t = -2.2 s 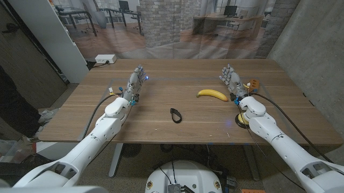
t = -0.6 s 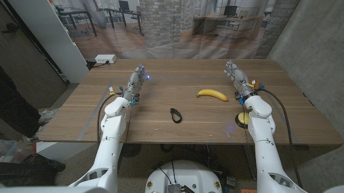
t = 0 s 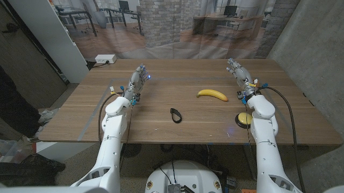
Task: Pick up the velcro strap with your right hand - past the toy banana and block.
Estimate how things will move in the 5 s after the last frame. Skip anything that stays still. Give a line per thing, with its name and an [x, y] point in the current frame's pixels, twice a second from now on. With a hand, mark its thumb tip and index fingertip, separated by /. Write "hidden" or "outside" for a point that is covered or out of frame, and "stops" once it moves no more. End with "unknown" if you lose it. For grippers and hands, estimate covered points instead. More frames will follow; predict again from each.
right robot hand: [228, 61]/[231, 58] [227, 59]/[229, 55] [226, 57]/[227, 53] [224, 56]/[226, 51] [223, 55]/[224, 50] [220, 56]/[222, 50] [218, 57]/[220, 49] [216, 58]/[218, 49] [213, 61]/[216, 50] [211, 63]/[213, 51] [208, 66]/[210, 53]

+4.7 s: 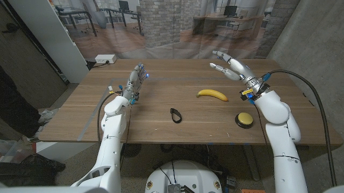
right robot hand: [210, 64]/[212, 52] [206, 68]/[208, 54] [202, 72]/[204, 58] [198, 76]/[200, 61] [195, 79]/[196, 65] [193, 82]/[194, 67] [192, 84]/[193, 69] [192, 87]/[192, 72] [192, 89]/[192, 75] [192, 92]/[191, 79] [191, 95]/[190, 83]

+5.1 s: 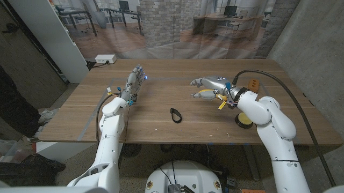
right robot hand: [190, 95]/[190, 84] [190, 97]/[189, 86] [189, 98]/[188, 88] [188, 100]/[186, 90] [188, 101]/[186, 91] [187, 103]/[184, 93] [185, 105]/[182, 95] [183, 107]/[180, 97] [180, 108]/[176, 97] [177, 109]/[173, 98] [174, 109]/[170, 99]

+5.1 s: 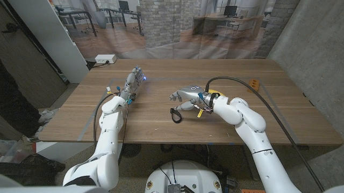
right robot hand: [174, 109]/[170, 99] [173, 109]/[168, 99] [171, 109]/[167, 100] [171, 110]/[166, 100] [171, 110]/[166, 100] [172, 111]/[167, 101] [173, 112]/[168, 103] [174, 113]/[168, 104] [175, 114]/[169, 106] [175, 114]/[171, 108] [176, 115]/[172, 109]

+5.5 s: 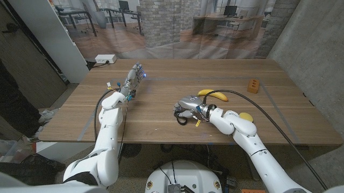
black velcro strap: [181, 118] [179, 118] [179, 115] [179, 112] [179, 108] [179, 104] [179, 100] [178, 96] [179, 92] [179, 88] [180, 84]
right robot hand: [177, 115]/[174, 111] [178, 113]/[175, 110] [178, 110]/[175, 107] [179, 107]/[175, 104] [179, 103]/[176, 100] [179, 99]/[176, 96] [179, 95]/[176, 92] [179, 91]/[176, 88] [179, 87]/[176, 84] [180, 83]/[177, 80] [181, 79]/[178, 76]

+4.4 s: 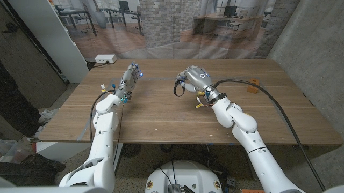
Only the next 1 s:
black velcro strap: [179, 89] [180, 85] [182, 81]
right robot hand: [180, 84]/[176, 81] [181, 79]/[178, 77] [183, 76]/[181, 73]

